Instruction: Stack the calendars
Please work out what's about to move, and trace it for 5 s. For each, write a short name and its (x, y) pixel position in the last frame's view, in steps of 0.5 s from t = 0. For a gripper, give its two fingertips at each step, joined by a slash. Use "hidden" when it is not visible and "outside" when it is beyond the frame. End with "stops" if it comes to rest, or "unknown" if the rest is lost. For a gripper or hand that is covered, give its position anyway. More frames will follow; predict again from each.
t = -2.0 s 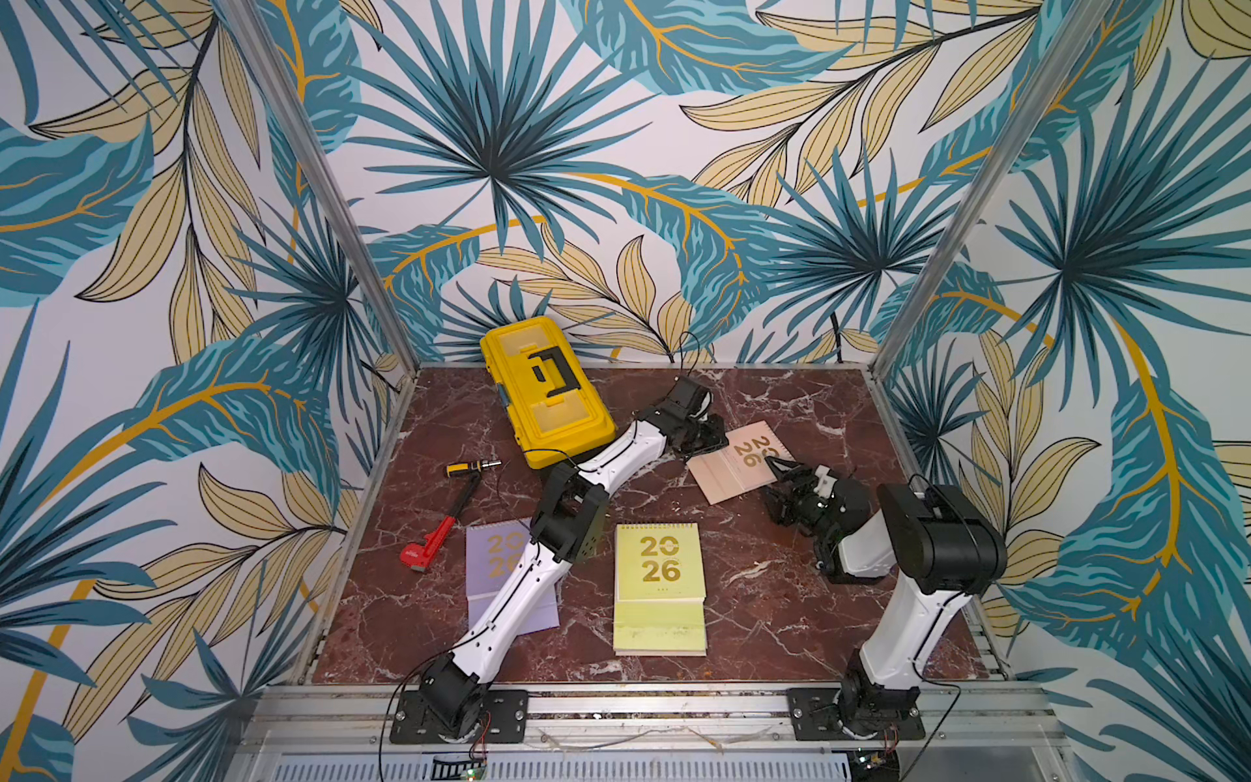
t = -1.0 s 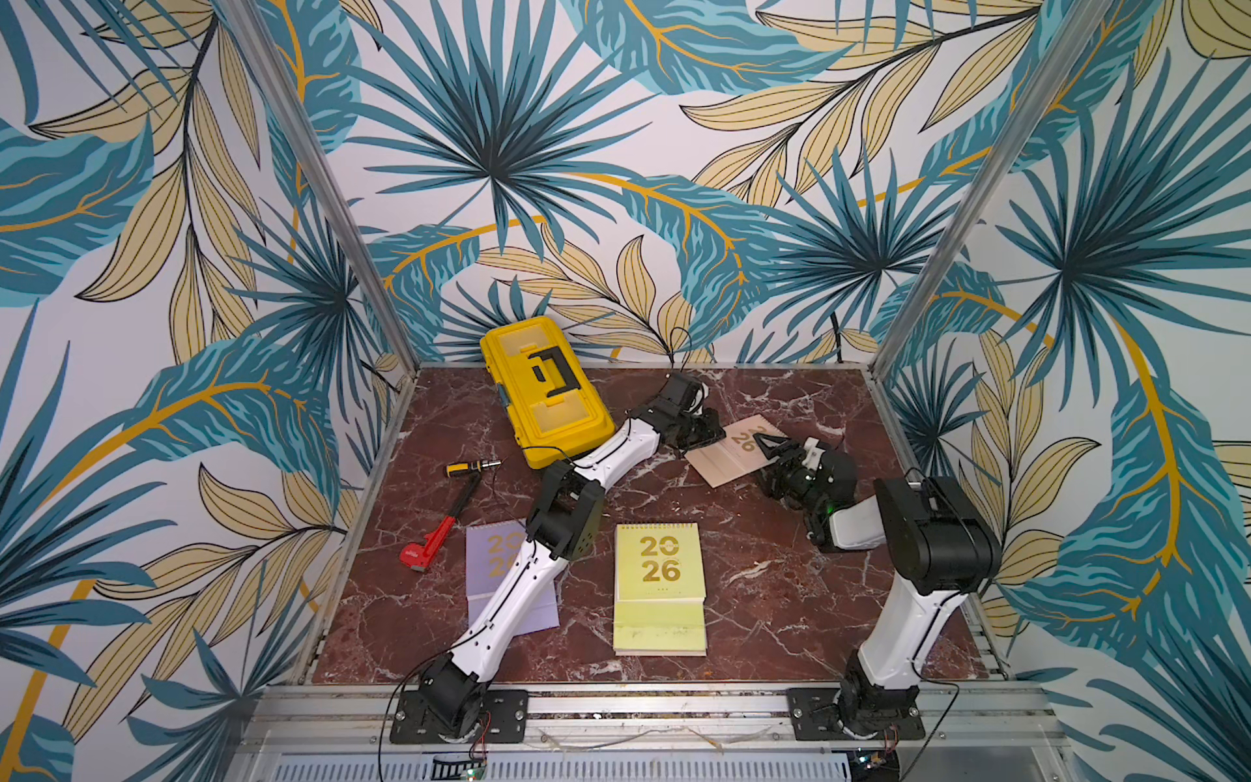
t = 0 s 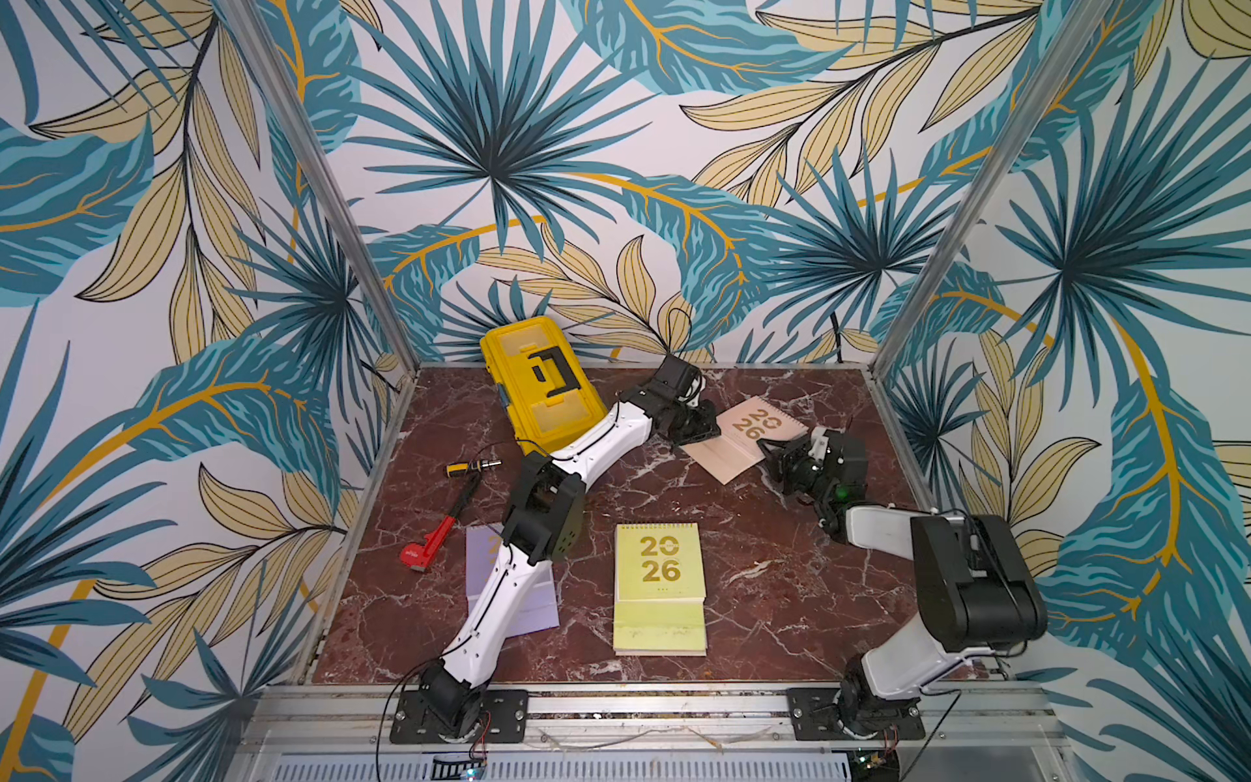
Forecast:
pink 2026 calendar: (745, 438) (727, 487) (707, 539) (677, 574) (662, 582) stops
robot's left gripper: (718, 432)/(721, 431) (694, 434)/(701, 432) (652, 473)/(668, 470) (626, 515)/(644, 511) (618, 527)/(636, 522) (616, 534)/(635, 529) (616, 537)/(635, 531) (612, 542)/(633, 536) (605, 557)/(626, 551) (600, 565)/(619, 558) (598, 567)/(605, 565)
robot's right gripper: (763, 440)/(763, 443) (761, 474)/(763, 477) (731, 529)/(733, 531) (697, 568)/(699, 569) (682, 563)/(683, 564) (682, 568)/(684, 569) (684, 574)/(689, 576) (690, 570)/(708, 573) (720, 571)/(732, 573) (735, 571)/(735, 571) (717, 565)/(717, 565)

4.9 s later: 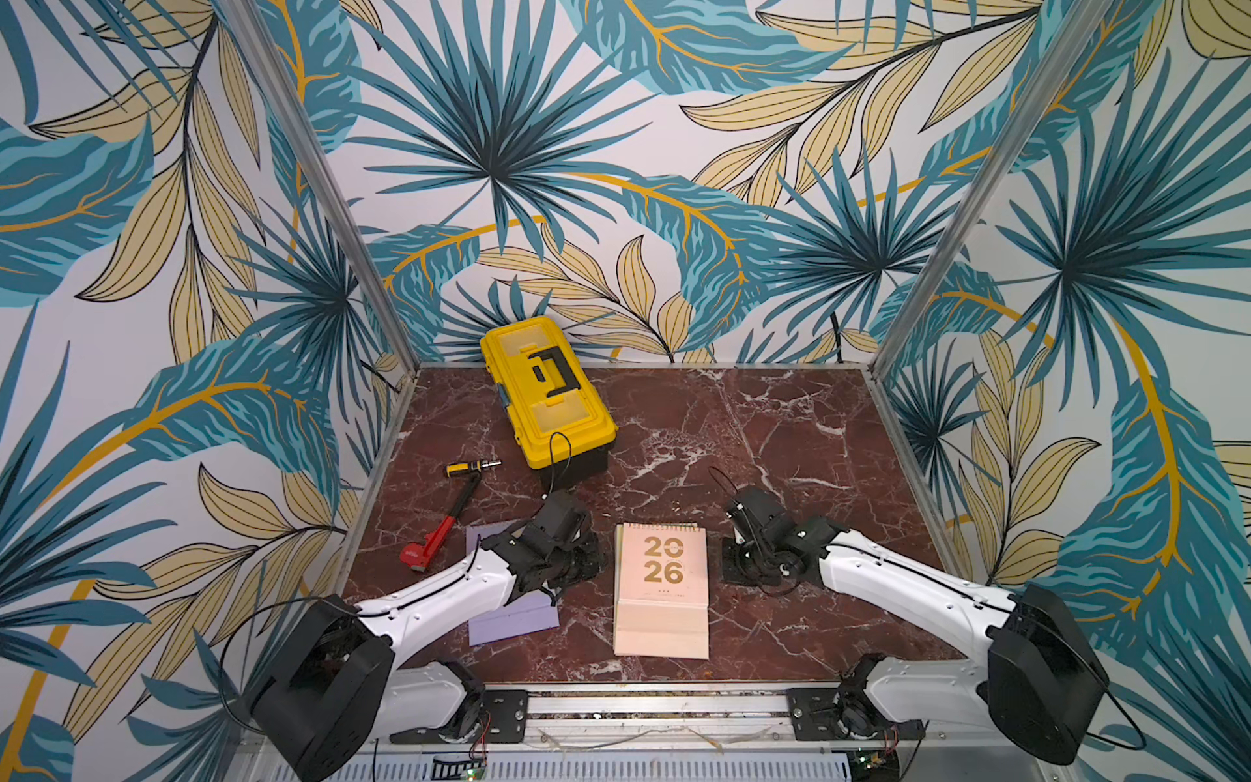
robot's left gripper: (597, 564)/(606, 561) (604, 569)/(604, 569) (608, 570)/(608, 569) (612, 556)/(612, 556) (609, 549)/(609, 549) (597, 552)/(597, 552) (600, 553)/(600, 553) (591, 556)/(591, 556) (509, 557)/(514, 553) (477, 573)/(482, 567) (459, 580)/(459, 579)
robot's right gripper: (719, 567)/(720, 567) (709, 560)/(709, 560) (699, 554)/(699, 554) (707, 557)/(708, 557) (710, 560)/(710, 560) (709, 552)/(709, 552) (703, 547)/(703, 547) (710, 542)/(710, 542) (612, 529)/(636, 528) (556, 536)/(584, 535) (544, 546)/(573, 546)

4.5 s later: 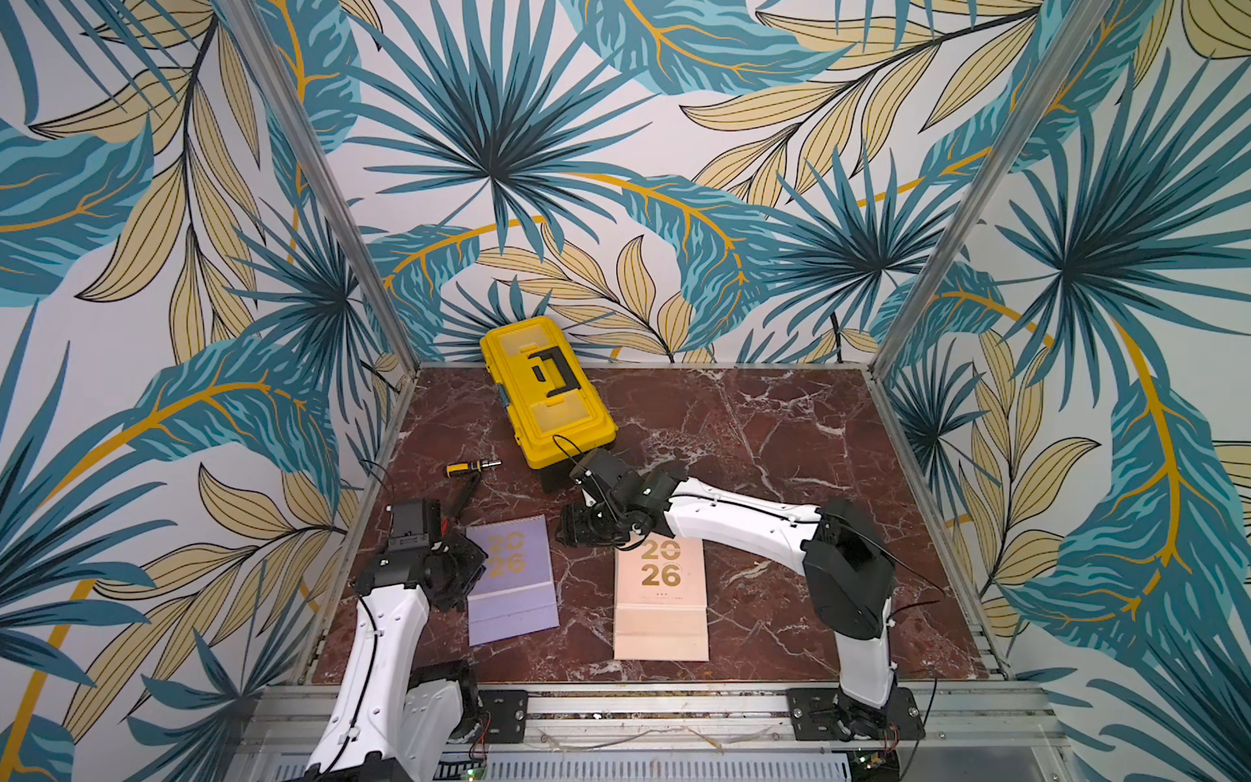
purple 2026 calendar: (510, 579) (510, 579) (510, 579) (512, 578) (520, 576) (524, 575) (524, 575) (524, 571) (521, 564) (520, 558) (538, 556)
robot's left gripper: (477, 573)/(482, 567) (459, 580)/(459, 579) (464, 585)/(464, 585) (467, 581)/(467, 580) (474, 576)/(474, 576) (481, 572)/(481, 572) stops
robot's right gripper: (556, 536)/(584, 535) (544, 546)/(573, 546) (534, 551)/(569, 550) (526, 557)/(568, 553) (524, 560)/(566, 557) (522, 559)/(565, 558) (522, 557)/(564, 558) (528, 551)/(562, 555) (516, 535)/(539, 541) (521, 539)/(530, 541) (542, 543)/(546, 543)

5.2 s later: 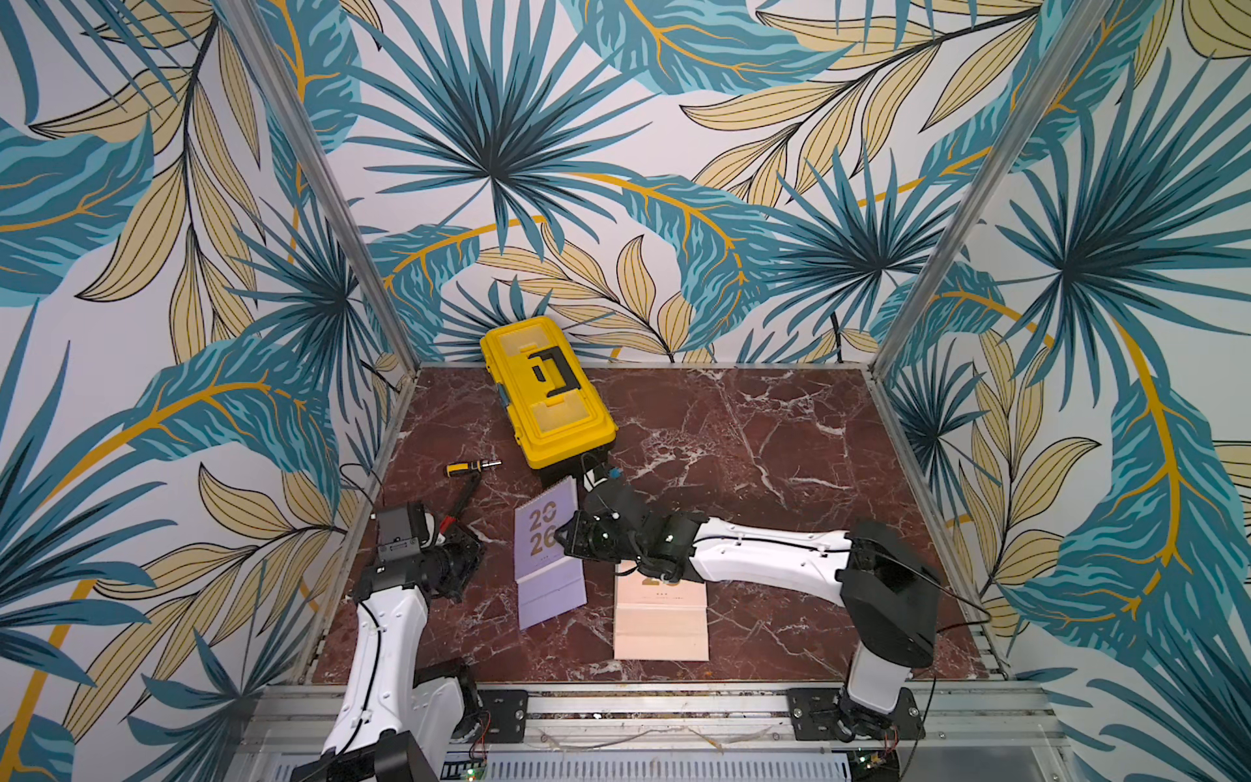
purple 2026 calendar: (549, 553) (608, 558) (667, 563) (681, 568) (673, 576) (667, 581) (663, 582) (664, 585) stops
robot's left gripper: (486, 549)/(486, 549) (513, 531)/(515, 530) (546, 532)/(555, 523) (600, 539)/(612, 529) (602, 548)/(618, 536) (605, 551)/(622, 538) (608, 552)/(625, 539) stops
robot's right gripper: (556, 534)/(560, 535) (625, 539)/(629, 540) (678, 548)/(681, 549) (700, 562)/(701, 563) (682, 576)/(684, 576) (683, 567)/(684, 568) (679, 569)/(680, 570) (679, 570)/(680, 571) (680, 575)/(688, 580) (682, 571)/(701, 579) (686, 567)/(713, 577)

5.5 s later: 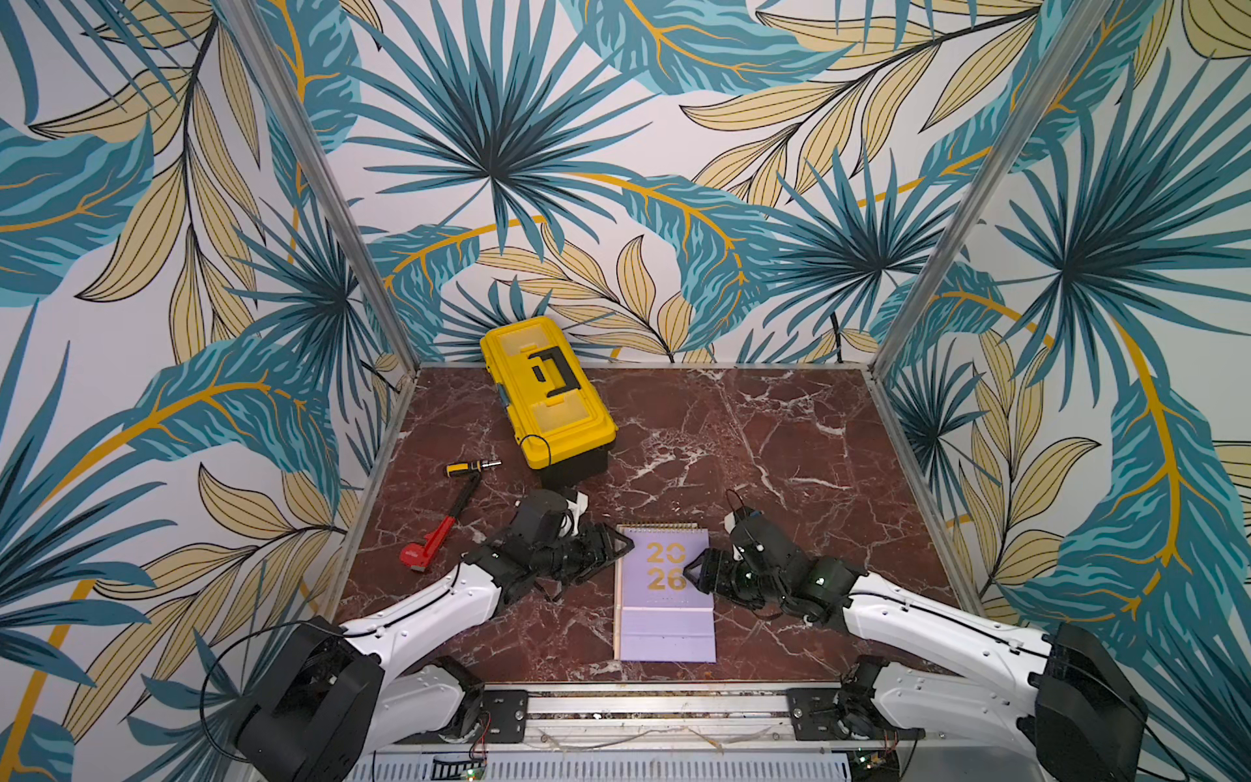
robot's left gripper: (613, 559)/(632, 545) (614, 560)/(633, 546) (614, 562)/(633, 547) (615, 559)/(634, 544) (616, 557)/(635, 542) (616, 556)/(635, 541) (570, 529)/(605, 511) (486, 478)/(538, 472) (456, 484)/(507, 479) (462, 472)/(511, 470) (461, 463)/(511, 461)
robot's right gripper: (683, 570)/(710, 579) (675, 564)/(700, 573) (680, 566)/(706, 575) (678, 563)/(703, 572) (677, 563)/(702, 572) (680, 561)/(706, 570) (711, 545)/(755, 551) (792, 495)/(851, 502) (823, 484)/(876, 499) (812, 472)/(864, 484) (809, 460)/(860, 470)

